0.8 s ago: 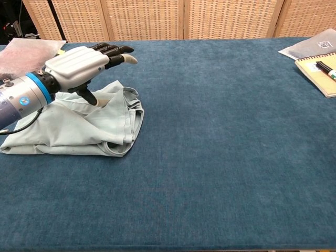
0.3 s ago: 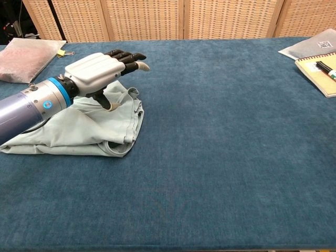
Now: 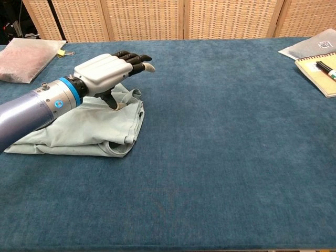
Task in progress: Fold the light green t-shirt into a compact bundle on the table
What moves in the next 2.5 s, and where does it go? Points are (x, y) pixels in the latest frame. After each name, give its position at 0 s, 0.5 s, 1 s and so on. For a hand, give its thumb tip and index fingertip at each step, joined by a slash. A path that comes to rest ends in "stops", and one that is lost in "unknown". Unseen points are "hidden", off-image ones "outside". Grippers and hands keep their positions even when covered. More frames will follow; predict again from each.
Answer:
five-fingered robot hand: (127, 105)/(154, 71) (132, 101)/(158, 66) (126, 102)/(152, 62) (103, 85)/(128, 32) outside outside

